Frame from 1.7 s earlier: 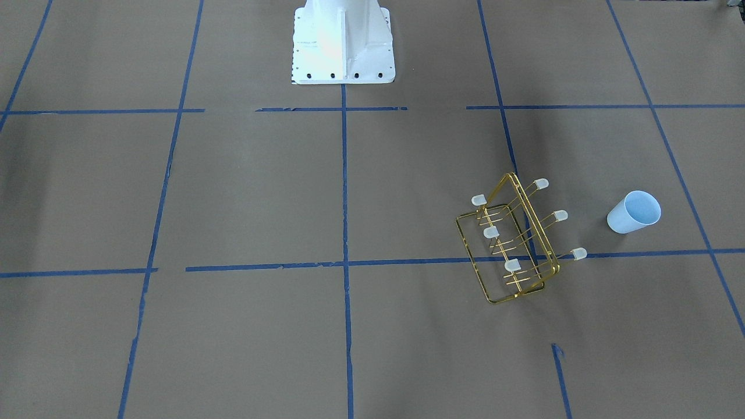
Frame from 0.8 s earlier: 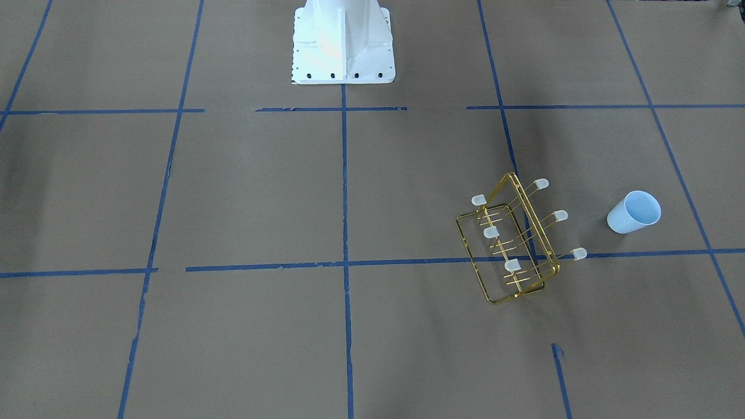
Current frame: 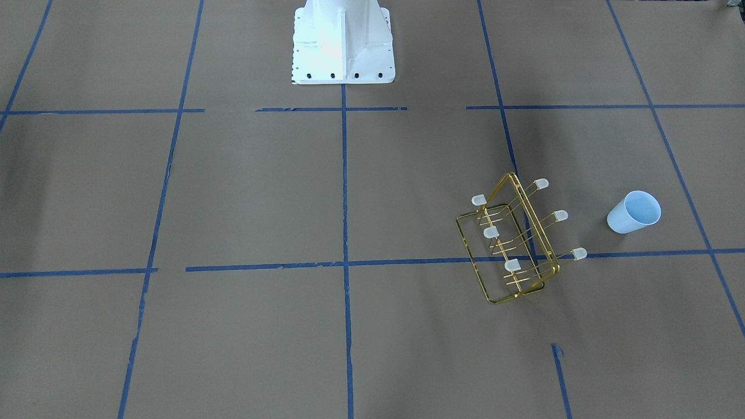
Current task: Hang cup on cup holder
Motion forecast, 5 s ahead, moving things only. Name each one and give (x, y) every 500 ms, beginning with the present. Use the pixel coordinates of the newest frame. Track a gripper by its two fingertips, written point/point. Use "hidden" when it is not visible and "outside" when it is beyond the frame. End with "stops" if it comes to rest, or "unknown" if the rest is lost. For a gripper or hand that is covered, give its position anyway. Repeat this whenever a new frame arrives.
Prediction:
robot's left gripper: outside outside outside outside (723, 185)/(675, 183) (677, 173)/(637, 176) (674, 168)/(638, 176) (669, 173)/(631, 182) (654, 184)/(617, 193) (648, 192)/(611, 202) (650, 197)/(613, 208)

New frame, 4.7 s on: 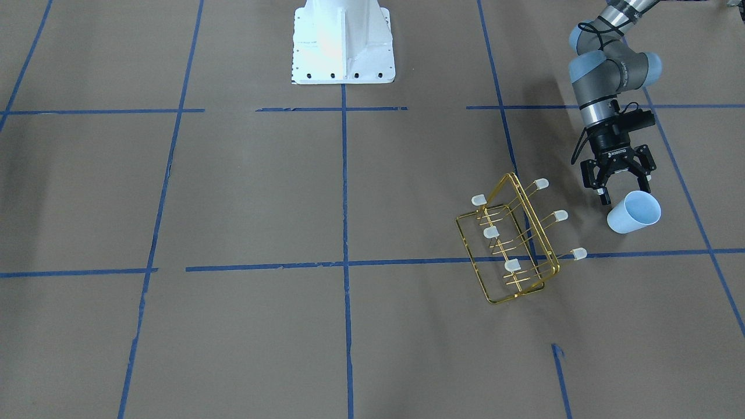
light blue cup: (633, 212) (634, 212) (636, 213) (637, 213) (637, 213) (637, 213) (636, 214) (642, 205) (654, 189) (662, 170) (659, 161)
robot's left gripper: (647, 194)/(610, 205) (654, 202)/(618, 213) (657, 213)/(622, 225) (651, 219)/(616, 230) (648, 220)/(615, 230) (646, 221)/(613, 230) (642, 224)/(617, 231) (641, 223)/(616, 230) (662, 204)/(632, 209) (679, 181)/(642, 189) (682, 173)/(641, 184)

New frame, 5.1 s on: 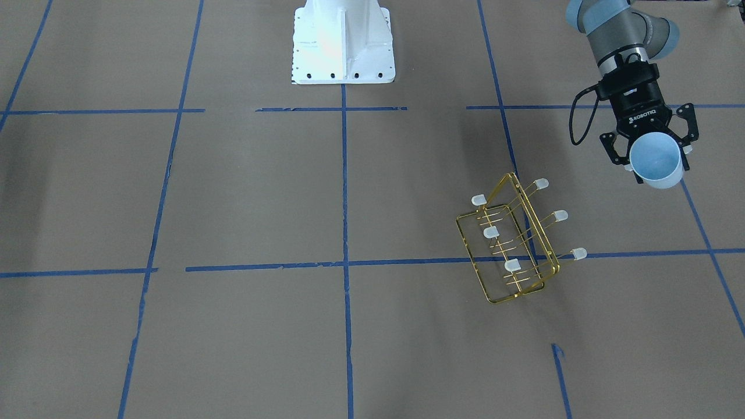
light blue cup: (658, 159) (678, 146) (698, 133) (687, 131) (646, 140) (605, 154) (588, 164) (570, 174) (554, 183) (546, 187) (538, 189)
robot's left gripper: (687, 169)/(646, 182) (713, 150)/(677, 169) (742, 123)/(726, 146) (713, 116)/(716, 132) (650, 139)/(661, 149) (613, 150)/(629, 158) (589, 161)/(607, 168) (572, 170)/(591, 177) (558, 181)/(577, 186) (551, 185)/(570, 191) (550, 185)/(570, 191)

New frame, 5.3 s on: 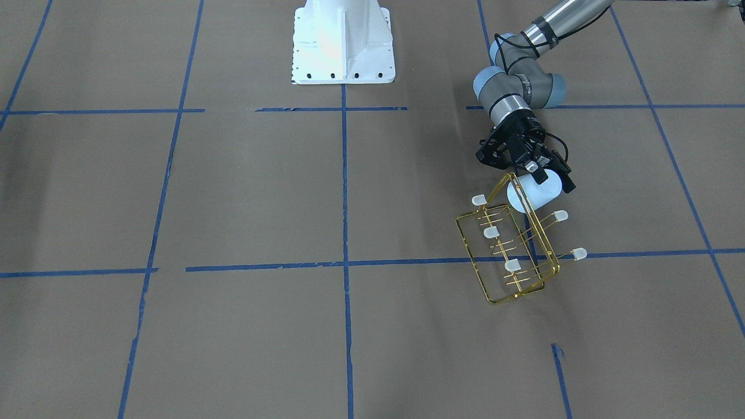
robot's left gripper: (547, 182)/(571, 190) (545, 179)/(572, 188) (567, 165)/(591, 176) (608, 135)/(623, 155) (651, 106)/(641, 140) (649, 119)/(607, 150) (607, 143)/(554, 146) (569, 146)/(524, 130) (592, 151)/(551, 127) (644, 146)/(607, 121) (688, 155)/(653, 137)

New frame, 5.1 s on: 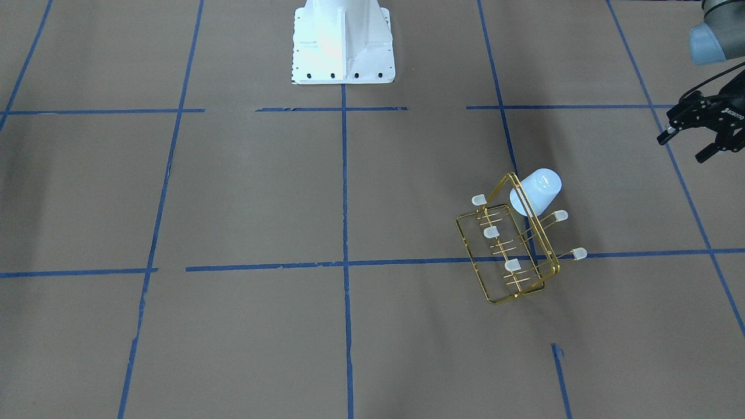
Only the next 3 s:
robot's left gripper: (698, 159)/(661, 142) outside outside outside outside outside outside

